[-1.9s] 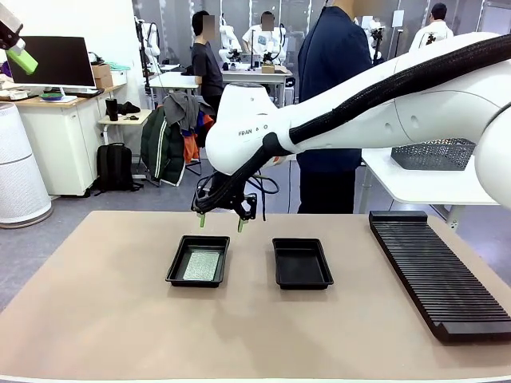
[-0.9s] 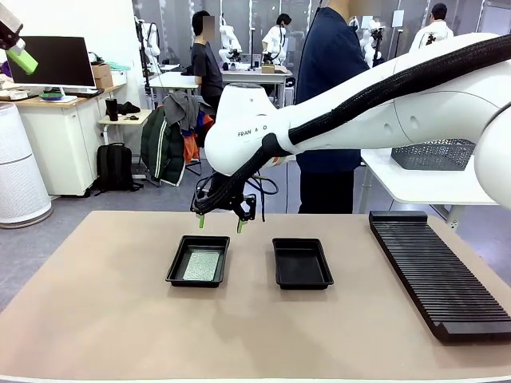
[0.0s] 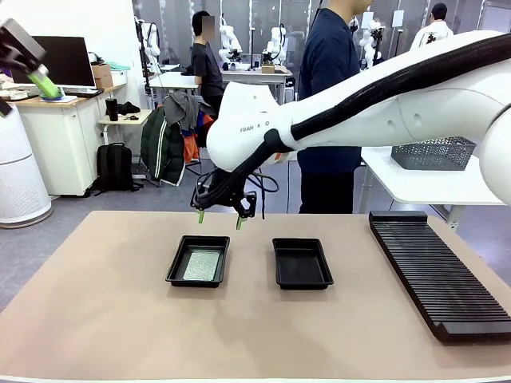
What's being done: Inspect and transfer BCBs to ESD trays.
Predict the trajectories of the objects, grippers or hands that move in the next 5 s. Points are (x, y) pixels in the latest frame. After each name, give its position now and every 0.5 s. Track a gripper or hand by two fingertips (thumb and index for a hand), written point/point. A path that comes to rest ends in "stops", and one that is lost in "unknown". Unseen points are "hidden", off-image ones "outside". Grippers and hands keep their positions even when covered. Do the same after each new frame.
hand on the left: outside (388, 119)/(386, 124) (397, 114)/(396, 120) (406, 109)/(406, 115) (415, 104)/(415, 111) (417, 104)/(417, 111) (417, 104)/(419, 111) (417, 104)/(420, 110) (416, 107)/(420, 113) (417, 102)/(422, 110) (420, 104)/(426, 101)
robot's left gripper: (53, 94)/(11, 111) (113, 147)/(73, 156) (165, 195)/(127, 197) (178, 231)/(143, 229) (188, 247)/(156, 244) (185, 259)/(154, 256) (185, 262)/(155, 259) (185, 262)/(155, 259) (183, 263)/(157, 260) (182, 264)/(166, 262) (179, 261)/(172, 260)
robot's right gripper: (236, 227)/(202, 221) (252, 211)/(220, 195) (276, 209)/(248, 185) stops

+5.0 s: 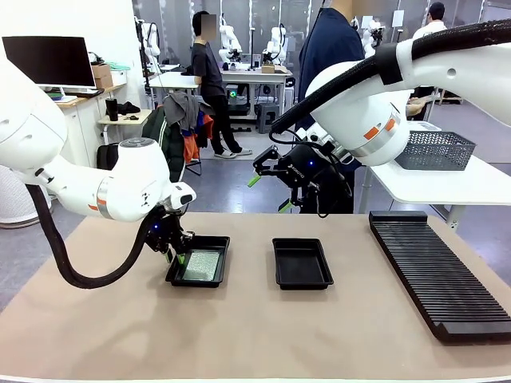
black plastic tray: (199, 261) (193, 263) (192, 263) (191, 259) (190, 255) (180, 251) (144, 248) (108, 250) (103, 257) (101, 263) (102, 265)
green circuit board: (202, 266) (196, 267) (195, 266) (194, 263) (193, 260) (183, 256) (146, 254) (111, 256) (106, 263) (105, 268) (105, 270)
hand on the left: (420, 104)/(426, 101) (420, 105)/(426, 101) (419, 104)/(426, 101) outside outside outside outside outside outside outside (422, 117)/(420, 124)
robot's left gripper: (179, 261)/(172, 260) (176, 260)/(175, 260) (175, 259)/(174, 259) (175, 257)/(174, 257) (174, 255)/(173, 255) (167, 253)/(166, 253) (122, 247)/(121, 247) (90, 250)/(89, 251) (85, 257)/(84, 257) (84, 264)/(83, 264) (85, 265)/(84, 266)

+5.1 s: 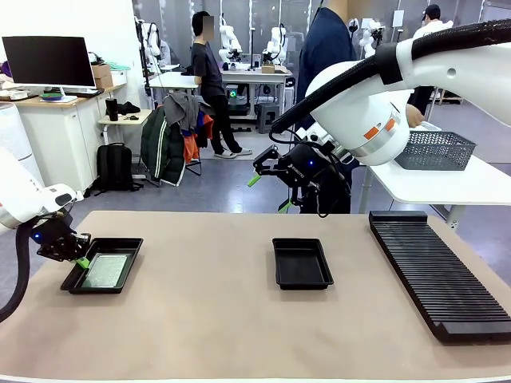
hand on the left: (422, 117)/(420, 124) (435, 142)/(437, 150) (430, 145)/(433, 153) (431, 147)/(435, 154) (434, 127)/(438, 134) (437, 93)/(441, 100) (428, 93)/(431, 99) (425, 90)/(430, 95) (428, 90)/(434, 94) (427, 92)/(433, 98) (426, 93)/(431, 98)
robot's left gripper: (85, 265)/(84, 266) (85, 265)/(84, 266) (90, 264)/(78, 266) (89, 261)/(72, 264) (86, 241)/(51, 243) (86, 221)/(49, 218) stops

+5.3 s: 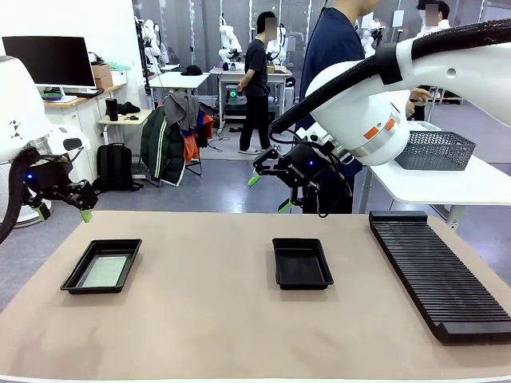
hand on the left: (426, 93)/(430, 98) (418, 101)/(422, 106) (418, 104)/(421, 110) (418, 105)/(422, 111) (418, 105)/(421, 111) (419, 104)/(425, 109) (420, 105)/(427, 111) (422, 100)/(423, 108) (422, 98)/(421, 106) (422, 101)/(422, 108) (421, 104)/(422, 109)

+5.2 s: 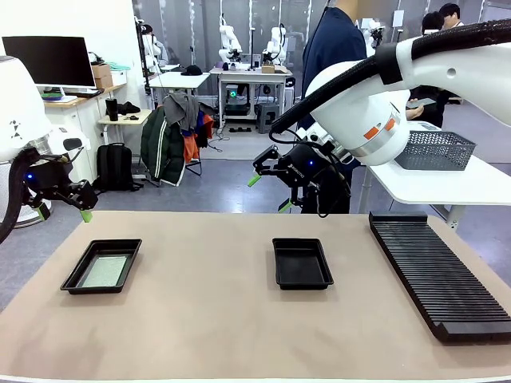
green circuit board: (420, 103) (420, 103) (420, 101) (420, 101) hidden hidden hidden hidden (425, 241) stops
hand on the left: (421, 105)/(422, 110) (421, 106)/(423, 110) (421, 105)/(423, 109) (410, 110)/(413, 114) (356, 135)/(359, 139) (302, 161)/(306, 165) (290, 170)/(293, 175) (288, 176)/(291, 180) (285, 182)/(288, 186) (282, 187)/(282, 191) (272, 196)/(267, 201)
hand on the right: outside outside outside outside outside outside outside outside (430, 231)/(432, 237) (433, 216)/(437, 224) (424, 183)/(431, 193)

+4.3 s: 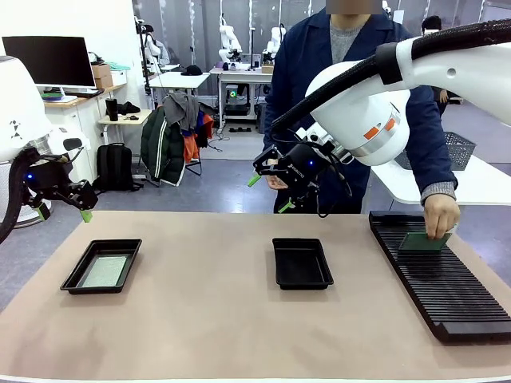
hand on the left: (284, 183)/(287, 188) (278, 193)/(274, 197) (258, 202)/(253, 207) (288, 199)/(284, 204) (318, 195)/(315, 202) (341, 191)/(338, 197) (348, 196)/(344, 201) stops
hand on the right: (430, 232)/(431, 239) (439, 192)/(446, 203) (373, 180)/(375, 185) outside outside outside outside outside outside outside outside
robot's right gripper: (278, 209)/(250, 185) (278, 209)/(250, 185) (278, 209)/(250, 185) (285, 206)/(256, 184) (381, 170)/(356, 165) (454, 119)/(460, 133) (476, 122)/(501, 140) (477, 124)/(505, 142) (471, 134)/(496, 152) (449, 177)/(472, 196) (430, 214)/(449, 236)

